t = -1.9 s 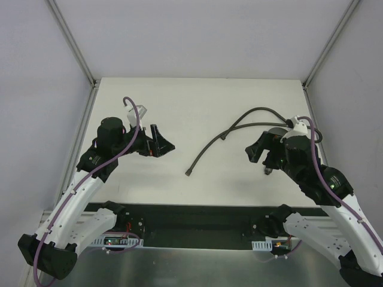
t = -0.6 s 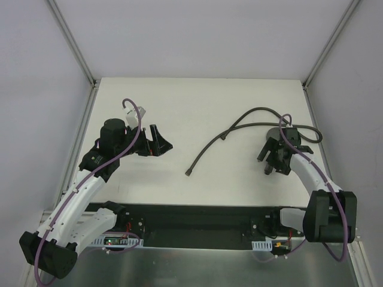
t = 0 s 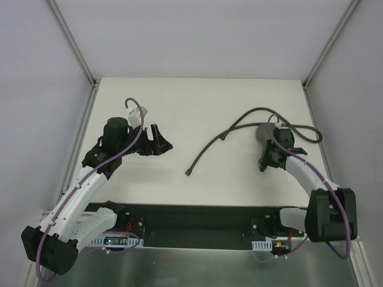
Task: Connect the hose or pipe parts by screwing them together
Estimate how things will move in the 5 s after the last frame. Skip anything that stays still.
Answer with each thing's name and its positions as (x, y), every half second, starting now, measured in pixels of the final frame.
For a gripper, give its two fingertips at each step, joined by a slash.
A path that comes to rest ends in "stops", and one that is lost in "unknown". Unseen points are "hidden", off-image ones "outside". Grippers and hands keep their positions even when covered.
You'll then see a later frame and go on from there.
grey shower head: (266, 141) (220, 140) (203, 167) (205, 196) (205, 196) (200, 199) (197, 197) (194, 180) (194, 174) (194, 168) (195, 162)
robot's left gripper: (159, 144)/(172, 145) (182, 138)/(193, 139) (190, 144)/(202, 144) (175, 150)/(189, 147) (166, 158)/(179, 153) (166, 168)/(178, 163) (165, 172)/(177, 166) (166, 175)/(177, 170) (170, 177)/(179, 173) (175, 180)/(182, 176) (174, 176)/(185, 171)
robot's right gripper: (262, 161)/(266, 162) (226, 158)/(231, 156) (214, 153)/(214, 153) (206, 183)/(219, 175) (201, 200)/(211, 190) (198, 200)/(203, 195) (197, 194)/(198, 193) (195, 171)/(196, 171) (195, 172)/(198, 172) (194, 178)/(198, 180) (192, 174)/(194, 175)

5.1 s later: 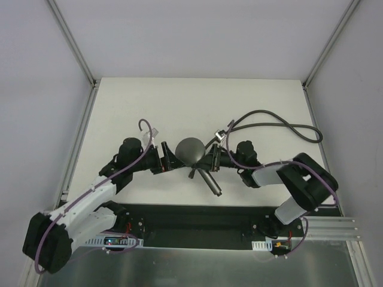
grey shower head: (195, 161) (189, 155) (184, 162) (183, 159) (187, 135) (179, 133) (176, 136) (169, 135) (144, 125) (136, 141) (136, 142)
robot's left gripper: (175, 167)/(185, 164) (178, 154)/(183, 154) (181, 153)/(182, 153) (180, 149)/(181, 149) (179, 152)/(184, 152) (181, 152)/(185, 153) (183, 152)/(187, 152) (186, 150)/(187, 150) (155, 135)/(157, 135) (149, 152)/(151, 151) (149, 153)/(152, 152)
robot's right gripper: (191, 166)/(192, 166) (186, 168)/(186, 166) (189, 182)/(190, 178) (193, 191)/(193, 190) (192, 170)/(192, 168) (184, 166)/(185, 165) (182, 170)/(183, 168) (181, 170)/(181, 168) (194, 162)/(206, 148) (204, 178)/(202, 162) (196, 178)/(192, 167)

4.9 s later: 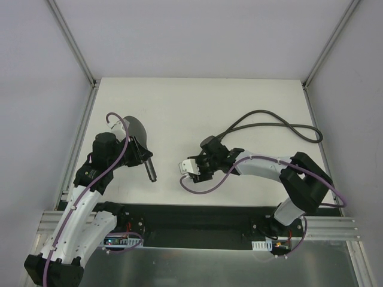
grey shower head: (136, 142) (136, 142) (136, 142) (131, 145) (127, 147) (127, 146) (128, 146) (128, 145) (131, 138) (135, 109) (136, 108)
dark flexible hose: (257, 130) (257, 130) (256, 130) (255, 134) (254, 138) (254, 139) (254, 139) (254, 139) (252, 141) (252, 154) (251, 157)
robot's left gripper: (149, 153)/(152, 152) (149, 153)/(152, 153) (149, 153)/(152, 153) (142, 153)/(145, 152) (141, 155)/(144, 154) (141, 153)/(144, 152) (141, 154)/(144, 152) (142, 154)/(145, 152) (144, 146)/(147, 144) (149, 109)/(150, 109) (156, 117)/(158, 117)
robot's right gripper: (196, 177)/(193, 166) (192, 178)/(188, 169) (184, 177)/(182, 174) (177, 171)/(178, 168) (174, 183)/(177, 173) (180, 188)/(181, 173) (177, 183)/(176, 171) (176, 184)/(175, 175) (173, 175)/(173, 173) (178, 151)/(179, 149) (179, 153)/(180, 151)

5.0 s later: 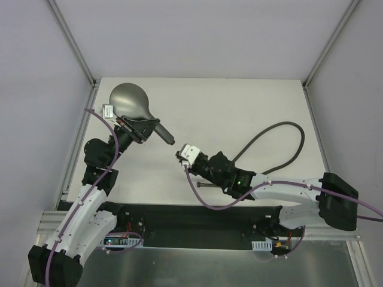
grey shower head: (136, 108) (132, 111) (132, 112) (132, 113) (131, 116) (132, 117) (132, 116) (132, 117) (133, 117) stops
robot's left gripper: (156, 117)/(157, 118) (153, 118)/(154, 118) (152, 118)/(154, 118) (152, 119)/(154, 119) (152, 121)/(153, 121) (152, 123)/(154, 122) (152, 122)/(154, 122) (153, 123)/(154, 123) (153, 123)/(155, 123) (154, 124)/(156, 123) (157, 126)/(158, 126)
robot's right gripper: (178, 155)/(180, 153) (177, 152)/(178, 149) (174, 146)/(176, 144) (173, 147)/(174, 145) (173, 147)/(175, 145) (174, 145)/(176, 143) (173, 146)/(175, 144) (174, 146)/(176, 144) stops

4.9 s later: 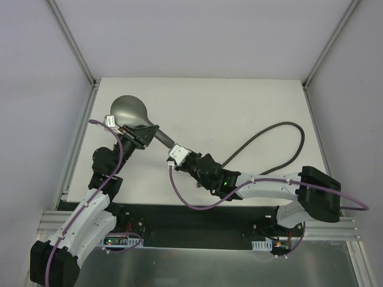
grey shower head: (136, 118) (136, 119) (139, 118) (142, 118) (145, 119) (149, 117) (151, 115) (151, 118) (149, 121) (147, 124) (146, 123)
robot's left gripper: (157, 126)/(158, 126) (157, 127)/(159, 127) (160, 127)/(162, 127) (164, 129)/(165, 130) (166, 130)/(167, 132) (170, 129)/(171, 130) (172, 127)/(172, 128) (173, 130)/(173, 131) (166, 131)/(168, 131) (164, 132)/(165, 133) (163, 132)/(165, 132)
robot's right gripper: (175, 148)/(177, 146) (176, 149)/(178, 147) (178, 149)/(180, 147) (180, 152)/(182, 150) (182, 154)/(183, 151) (185, 154)/(185, 152) (186, 153)/(186, 151) (191, 150)/(194, 141) (181, 163)/(194, 143) (170, 163)/(182, 145) (170, 165)/(180, 149)

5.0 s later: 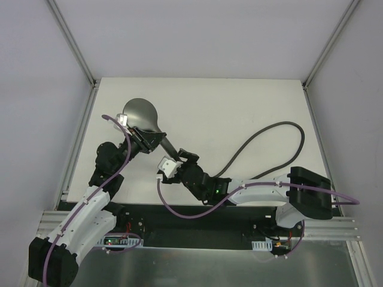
grey shower head: (145, 123) (144, 121) (148, 117) (156, 118) (149, 117) (142, 121) (138, 122) (138, 122) (144, 122) (155, 121) (149, 119)
robot's left gripper: (163, 132)/(164, 132) (161, 130)/(163, 130) (167, 128)/(168, 129) (175, 130)/(176, 132) (169, 127)/(171, 128) (159, 128)/(161, 128) (156, 128)/(158, 128) (155, 128)/(157, 128) (164, 131)/(166, 132) (173, 131)/(174, 132) (165, 127)/(167, 128)
robot's right gripper: (170, 165)/(180, 149) (174, 155)/(176, 153) (181, 154)/(182, 151) (186, 158)/(188, 155) (187, 165)/(197, 147) (173, 161)/(185, 143) (167, 158)/(179, 142) (169, 151)/(176, 144) (178, 153)/(179, 151) (184, 163)/(189, 150) (183, 167)/(195, 150)

